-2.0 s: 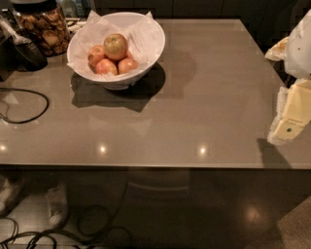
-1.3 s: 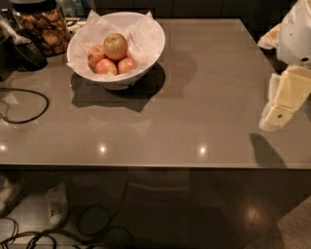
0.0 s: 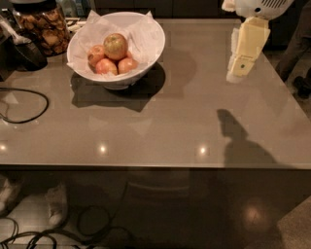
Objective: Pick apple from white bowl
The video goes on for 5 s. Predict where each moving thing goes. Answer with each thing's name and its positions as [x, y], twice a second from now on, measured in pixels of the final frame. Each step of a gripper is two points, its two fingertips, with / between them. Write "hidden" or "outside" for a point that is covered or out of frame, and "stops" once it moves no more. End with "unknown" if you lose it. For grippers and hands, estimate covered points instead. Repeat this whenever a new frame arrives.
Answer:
robot gripper: [232, 80]/[223, 8] [218, 74]/[222, 10] [201, 64]/[206, 8] [188, 62]/[192, 9] [176, 59]/[178, 10] [166, 56]/[168, 10] [160, 52]/[167, 7] [151, 53]/[157, 13] [144, 54]/[146, 16] [139, 53]/[144, 14] [134, 52]/[141, 13]

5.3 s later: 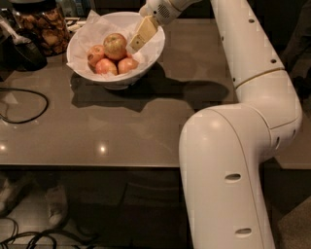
red-green apple: [116, 47] [116, 47] [116, 47] [116, 47] [116, 47] [116, 47] [116, 47] [115, 47] [114, 46] [113, 41] [114, 31]
robot gripper: [130, 51]/[139, 12] [123, 55]/[133, 20] [118, 60]/[127, 27] [116, 61]/[125, 29] [115, 62]/[124, 30] [110, 63]/[121, 30] [107, 62]/[118, 32] [108, 58]/[115, 38] [107, 57]/[114, 38] [106, 52]/[113, 34] [105, 39]/[113, 23]

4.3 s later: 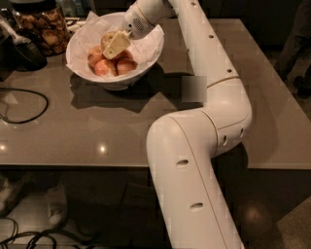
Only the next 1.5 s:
red-green apple: [113, 45] [114, 34] [112, 25] [103, 19]
robot gripper: [106, 56]/[113, 37] [106, 44]/[113, 27] [103, 33]/[112, 18] [93, 28]/[103, 12]

